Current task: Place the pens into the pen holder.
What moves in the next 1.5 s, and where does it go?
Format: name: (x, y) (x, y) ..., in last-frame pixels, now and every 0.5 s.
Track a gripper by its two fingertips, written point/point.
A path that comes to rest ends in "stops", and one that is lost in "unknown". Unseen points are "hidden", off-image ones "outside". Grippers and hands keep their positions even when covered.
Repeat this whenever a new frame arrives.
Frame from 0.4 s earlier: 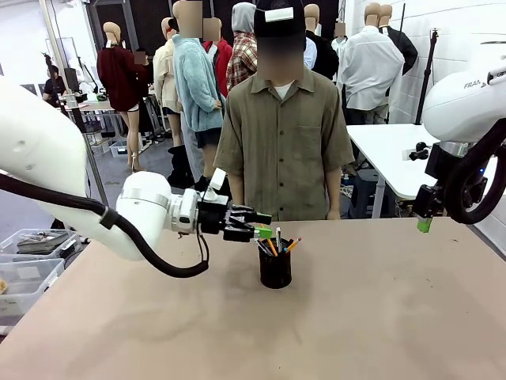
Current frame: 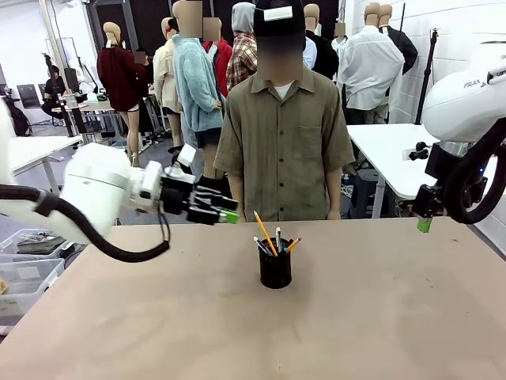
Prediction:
robot's left gripper: (237, 218)/(237, 204) (168, 231)/(163, 220) (136, 254)/(127, 244) (134, 258)/(125, 248)

